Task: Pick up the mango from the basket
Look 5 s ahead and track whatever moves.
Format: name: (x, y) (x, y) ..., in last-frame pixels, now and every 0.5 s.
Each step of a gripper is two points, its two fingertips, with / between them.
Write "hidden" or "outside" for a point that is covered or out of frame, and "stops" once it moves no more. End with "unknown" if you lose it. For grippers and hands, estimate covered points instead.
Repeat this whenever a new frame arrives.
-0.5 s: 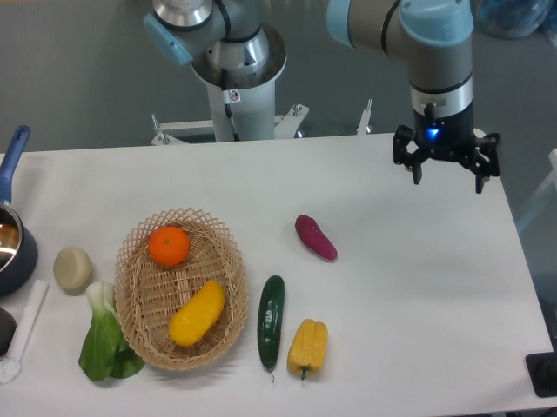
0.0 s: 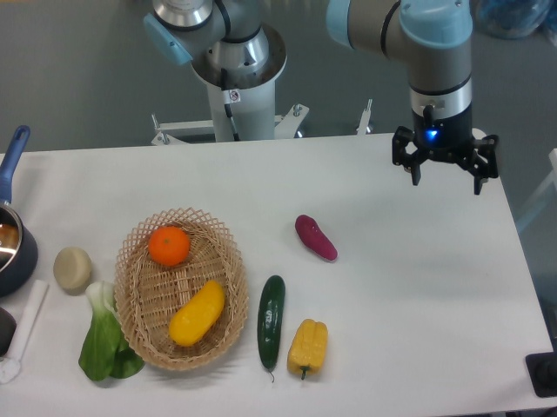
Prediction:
gripper: (487, 183)/(428, 176) (466, 190)/(408, 183) (392, 207)/(333, 204) (296, 240)/(241, 238) (241, 294)/(191, 282) (230, 324)/(185, 304) (231, 330)/(189, 309) (227, 329)/(186, 307) (225, 329)/(185, 307) (214, 326)/(191, 314) (209, 318)/(191, 308)

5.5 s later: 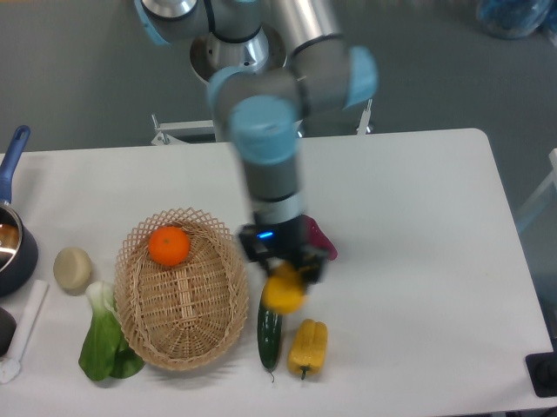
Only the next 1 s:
yellow mango: (286, 283) (359, 250) (432, 217)
gripper: (307, 288)/(286, 282) (449, 223)/(425, 219) (469, 210)/(445, 207)

